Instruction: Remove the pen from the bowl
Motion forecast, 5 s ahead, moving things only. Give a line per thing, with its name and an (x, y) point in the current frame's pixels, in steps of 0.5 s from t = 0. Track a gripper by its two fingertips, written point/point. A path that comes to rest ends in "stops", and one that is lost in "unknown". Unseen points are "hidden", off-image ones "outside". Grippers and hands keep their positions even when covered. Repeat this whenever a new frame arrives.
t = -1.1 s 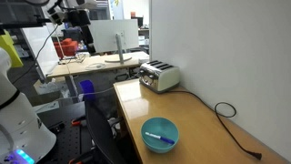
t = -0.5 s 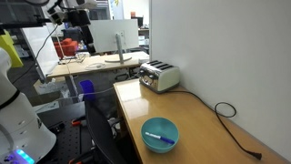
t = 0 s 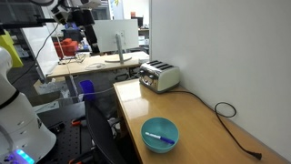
gripper: (99, 53)/(96, 53) (120, 66)/(120, 62) (131, 92)/(135, 83) (137, 113)/(143, 102) (141, 120)/(146, 108) (142, 124)/(148, 112) (153, 130)/(158, 116) (160, 140)/(164, 126) (164, 144)/(168, 130) (167, 141)/(168, 136) (169, 140)/(169, 137)

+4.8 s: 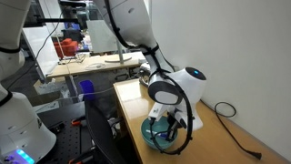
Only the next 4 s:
white marker with blue cap: (160, 135) (161, 131) (163, 125) (167, 110) (166, 99) (163, 103) (163, 106) (163, 108) (163, 109)
gripper: (168, 140)/(169, 138) (167, 137)/(168, 135) (169, 131)/(170, 129) (177, 112)/(177, 110) (174, 100)/(174, 98) (170, 105)/(170, 104) (170, 110)/(170, 106) (171, 110)/(171, 101) (169, 103)/(166, 95)

